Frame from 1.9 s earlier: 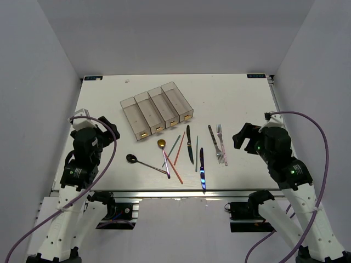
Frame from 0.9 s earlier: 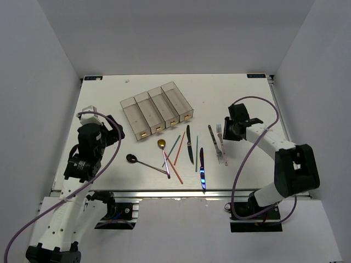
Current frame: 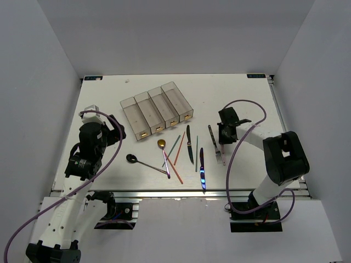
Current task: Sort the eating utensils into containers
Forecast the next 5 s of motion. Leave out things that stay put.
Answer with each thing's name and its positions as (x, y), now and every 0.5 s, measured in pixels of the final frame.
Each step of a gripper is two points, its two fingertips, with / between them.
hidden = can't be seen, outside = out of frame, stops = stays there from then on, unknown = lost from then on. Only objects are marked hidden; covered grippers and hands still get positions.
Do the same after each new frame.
pink-handled fork: (222, 145) (201, 106) (182, 90) (176, 98) (177, 103) stops
dark-handled fork: (215, 144) (215, 144) (215, 144) (215, 144) (215, 144) (215, 144) (215, 143) (205, 120) (182, 90) (177, 97) (173, 102)
robot's right gripper: (223, 143)/(223, 143) (205, 100)/(206, 100) (177, 86)/(177, 86) (171, 90)/(175, 89) (182, 94)/(193, 91) (211, 143)/(221, 141) (214, 140)/(214, 140) (209, 122)/(209, 122) (179, 82)/(179, 82) (173, 91)/(177, 90) (174, 92)/(190, 86)

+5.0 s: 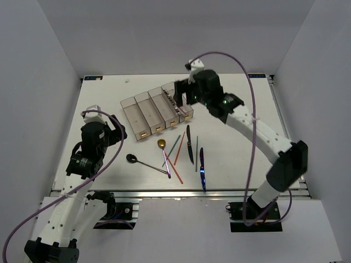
iridescent blue knife: (202, 170) (202, 170) (202, 170) (202, 170) (201, 170) (207, 170) (186, 134) (171, 94) (167, 102) (162, 111) (161, 113)
robot's right gripper: (175, 97)/(191, 91) (196, 140)/(206, 139) (199, 154)/(206, 153) (200, 159)/(204, 158) (199, 160)/(201, 160) (205, 160)/(206, 159) (183, 124)/(184, 124) (167, 81)/(168, 81) (162, 89)/(163, 89) (157, 94)/(169, 89) (185, 126)/(195, 124)

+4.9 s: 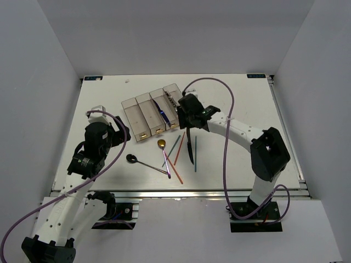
black knife: (190, 145) (190, 145) (190, 145) (192, 147) (184, 132) (163, 98) (165, 105) (165, 109) stops
robot's left gripper: (110, 133)/(127, 128) (109, 133)/(127, 128) (110, 134)/(128, 128) (110, 133)/(128, 128) (110, 133)/(128, 128) (111, 134)/(129, 129) (112, 134)/(130, 129) (103, 137)/(121, 130) (103, 137)/(121, 130) (107, 136)/(125, 130) (108, 136)/(126, 131)
robot's right gripper: (183, 124)/(194, 122) (186, 136)/(193, 135) (186, 136)/(190, 135) (189, 138)/(191, 137) (181, 122)/(183, 121) (158, 86)/(159, 85) (158, 94)/(166, 91) (166, 109)/(179, 105) (166, 148)/(171, 145) (163, 148)/(167, 146) (162, 148)/(164, 148)

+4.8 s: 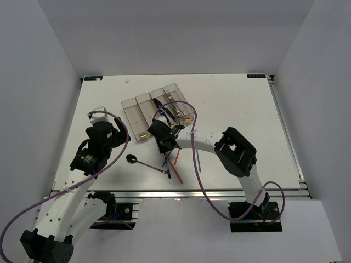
iridescent gold spoon: (165, 158) (165, 157) (159, 147) (151, 129) (153, 104) (151, 113) stops
black spoon: (147, 164) (147, 164) (147, 164) (147, 164) (147, 164) (147, 164) (147, 164) (147, 164) (147, 166) (146, 133) (148, 107)
robot's left gripper: (108, 136)/(126, 130) (108, 136)/(126, 131) (108, 136)/(127, 130) (108, 136)/(127, 130) (110, 136)/(128, 131) (110, 135)/(128, 130) (88, 142)/(105, 130) (86, 142)/(103, 129) (86, 142)/(103, 129) (85, 141)/(102, 129) (88, 140)/(105, 128)
robot's right gripper: (162, 149)/(166, 148) (162, 147)/(162, 147) (161, 145)/(161, 145) (146, 112)/(146, 112) (150, 92)/(150, 92) (143, 109)/(155, 103) (140, 143)/(149, 131) (146, 168)/(150, 161) (142, 164)/(142, 164) (138, 117)/(138, 117) (145, 105)/(145, 105)

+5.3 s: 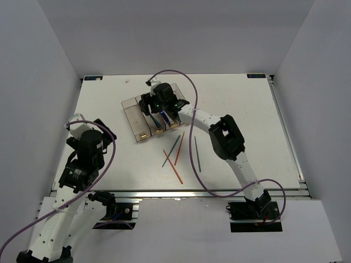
green chopstick: (198, 154) (198, 154) (198, 154) (195, 151) (169, 134) (134, 105) (139, 114) (141, 121) stops
robot's left gripper: (90, 139)/(107, 128) (92, 138)/(109, 127) (95, 137)/(113, 128) stops
robot's right gripper: (142, 109)/(152, 104) (171, 109)/(187, 106) (193, 147)/(201, 146) (198, 158)/(198, 158) (168, 137)/(168, 137) (136, 109)/(136, 109) (134, 115)/(143, 113) (163, 155)/(168, 152) (169, 170)/(174, 166) (171, 169)/(173, 167) (171, 168)/(171, 168)

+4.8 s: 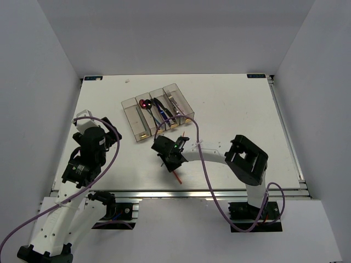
orange chopstick: (171, 167) (157, 141) (140, 109) (132, 120) (131, 123) stops
orange chopstick: (179, 148) (179, 148) (179, 148) (179, 148) (179, 148) (181, 148) (183, 149) (164, 131) (132, 114) (133, 119) (133, 122)
robot's right gripper: (171, 169)/(171, 169) (139, 129)/(139, 129) (137, 109)/(138, 109) (143, 112)/(159, 109) (176, 147)/(186, 146) (178, 147)/(183, 147) (184, 149)/(184, 149) (158, 126)/(158, 126) (133, 116)/(133, 116) (129, 116)/(138, 112) (160, 124)/(177, 124)

